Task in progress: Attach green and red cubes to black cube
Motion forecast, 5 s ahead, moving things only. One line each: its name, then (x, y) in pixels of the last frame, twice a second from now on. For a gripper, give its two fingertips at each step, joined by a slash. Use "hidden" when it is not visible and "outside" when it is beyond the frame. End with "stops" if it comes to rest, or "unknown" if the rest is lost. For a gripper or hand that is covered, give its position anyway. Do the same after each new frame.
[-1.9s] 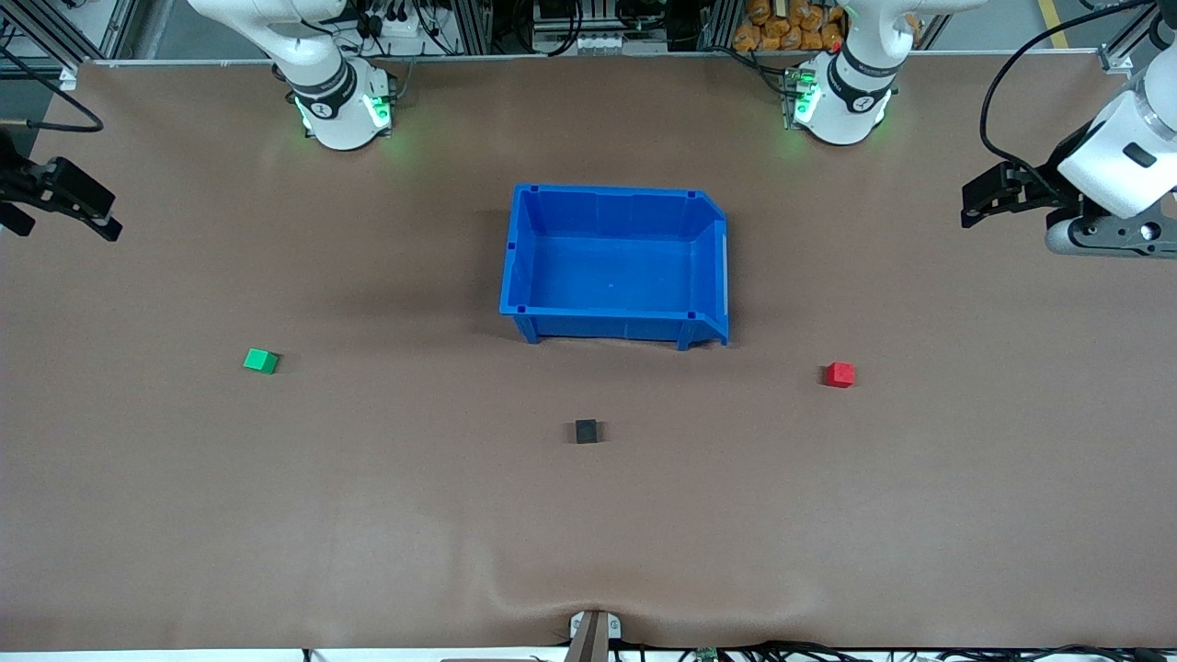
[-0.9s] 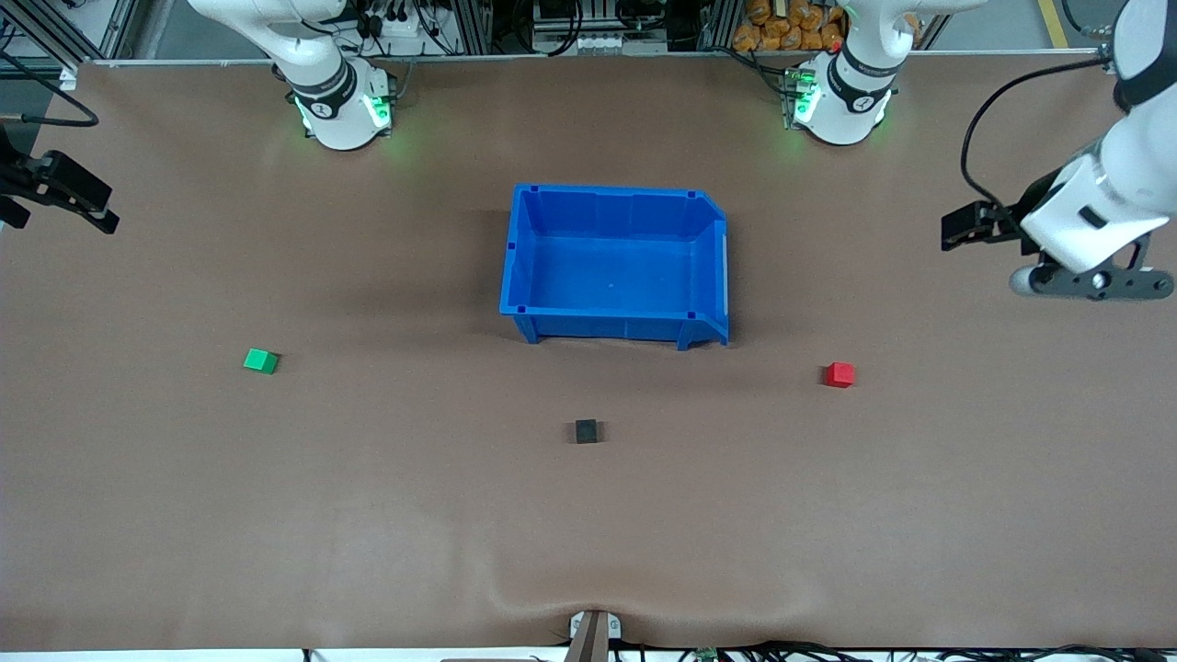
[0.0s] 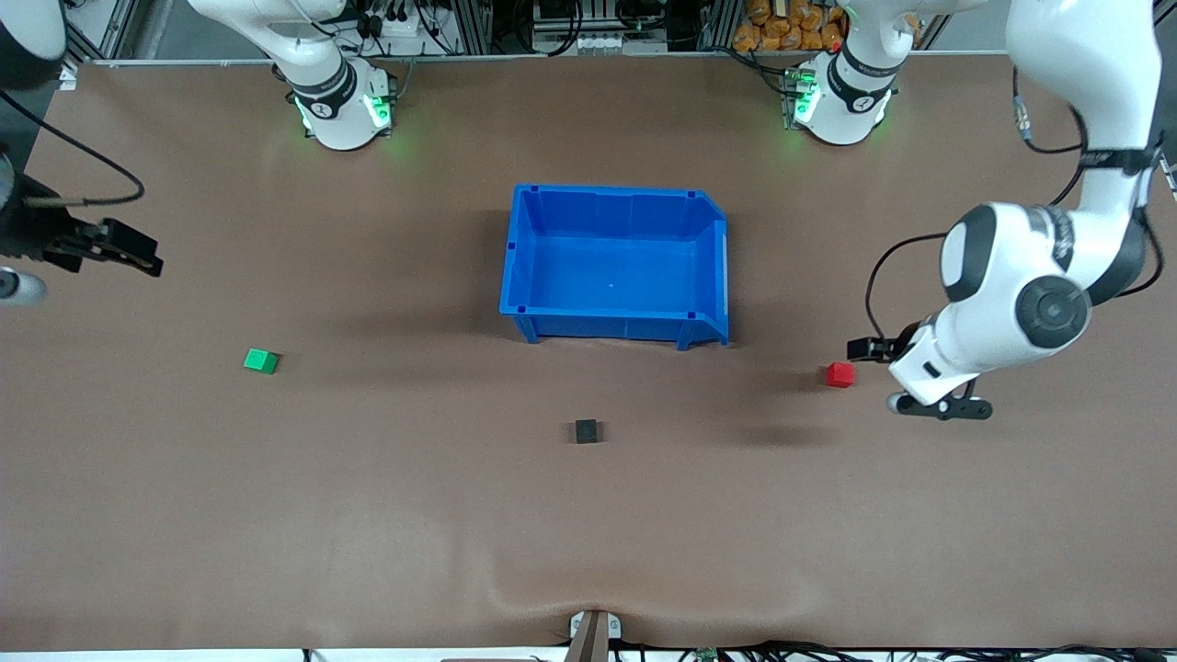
red cube: (839, 375) (839, 375) (839, 375) (839, 375) (829, 390) (796, 412) (735, 427) (675, 442) (640, 446) (626, 442) (614, 437)
robot's left gripper: (855, 362)/(909, 365) (829, 384)/(879, 386) (815, 383)/(862, 385) (817, 381)/(850, 382) (826, 397)/(845, 393) (797, 425)/(814, 414) (732, 444)/(738, 424) (662, 460)/(659, 438) (628, 449)/(624, 429) (614, 447)/(611, 428) (610, 446)/(607, 426)
robot's right gripper: (85, 267)/(158, 271) (110, 291)/(179, 294) (131, 318)/(197, 322) (145, 343)/(205, 350) (157, 358)/(211, 367) (186, 374)/(236, 383) (204, 370)/(251, 380) (235, 364)/(274, 375) (242, 362)/(269, 371) (247, 362)/(264, 368) (243, 356)/(260, 365)

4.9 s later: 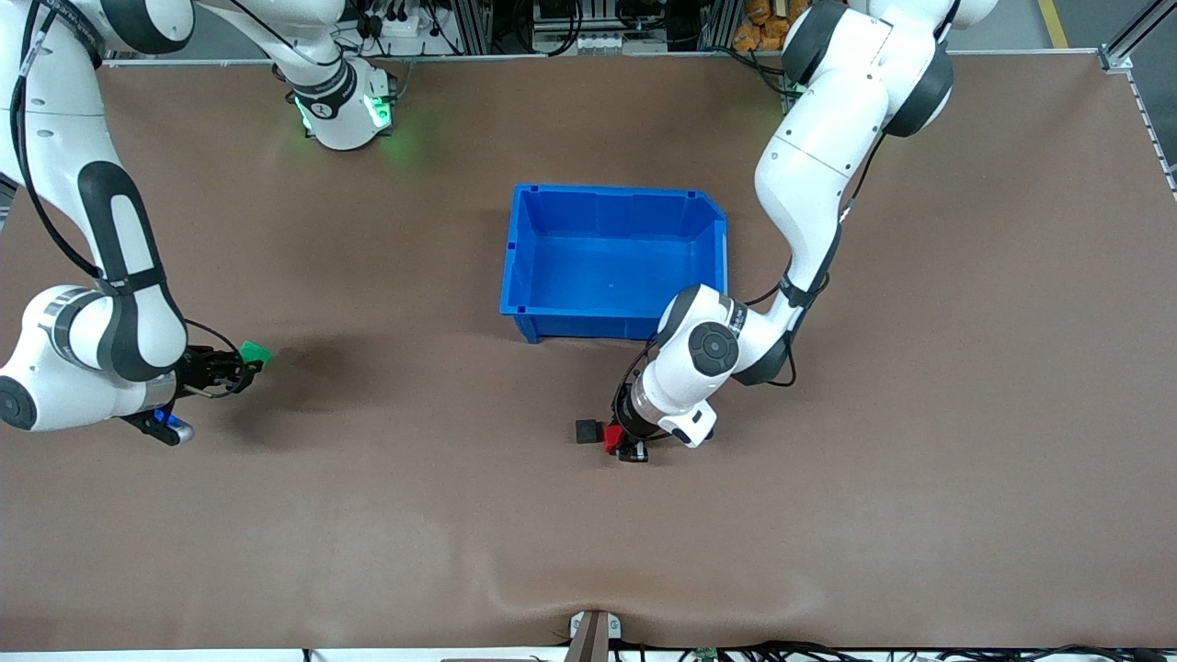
green cube: (256, 355) (283, 360) (316, 370) (342, 383) (372, 408) (415, 440) (460, 468) (499, 473) (539, 454) (557, 442) (568, 432)
robot's left gripper: (610, 446)/(607, 426) (605, 443)/(602, 423) (599, 442)/(595, 404) (596, 456)/(593, 408) (656, 481)/(651, 425) (816, 484)/(818, 420) (915, 403)/(937, 348) (932, 322)/(980, 289) (928, 294)/(993, 277) (945, 264)/(1019, 262) (954, 229)/(1031, 240)
robot's right gripper: (242, 355)/(259, 364) (272, 358)/(286, 372) (306, 366)/(318, 383) (329, 373)/(338, 392) (364, 402)/(369, 424) (413, 435)/(412, 458) (454, 458)/(451, 482) (495, 464)/(493, 488) (535, 446)/(535, 468) (550, 433)/(551, 454) (564, 423)/(565, 443)

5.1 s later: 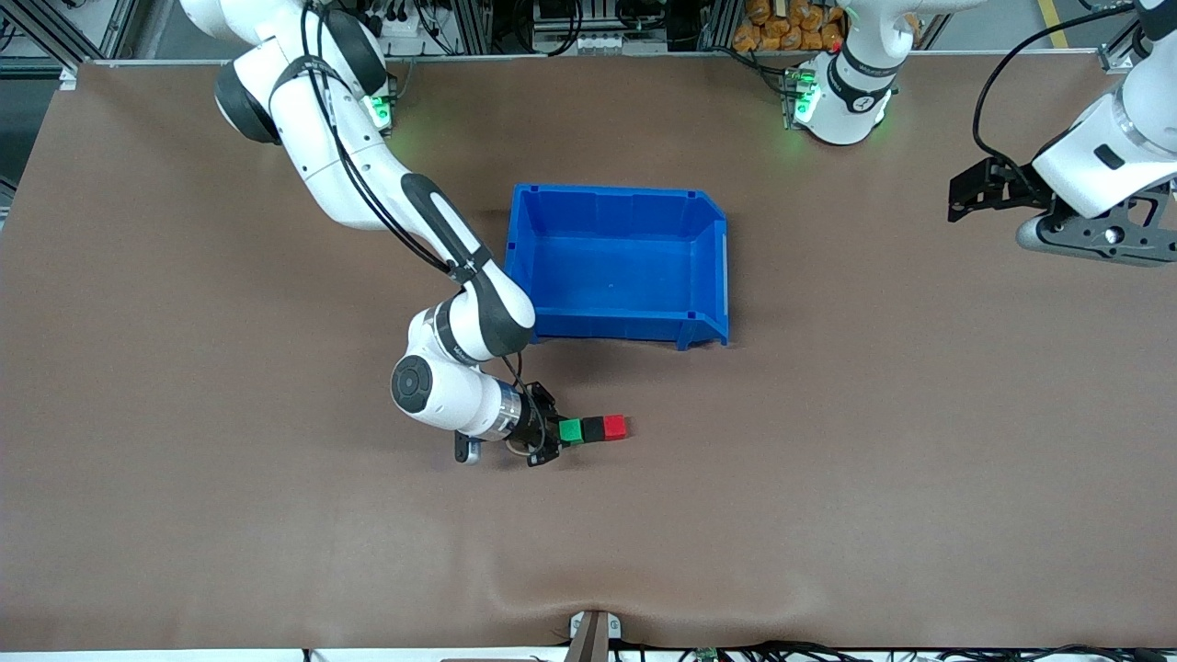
robot's right gripper: (564, 422)/(566, 443) (554, 412)/(558, 460) (527, 436)/(526, 488) (486, 450)/(480, 507) (439, 457)/(431, 517) (388, 433)/(391, 493) (322, 396)/(339, 452) (231, 355)/(269, 399) (145, 324)/(194, 355) (51, 298)/(119, 308) (29, 273)/(98, 282)

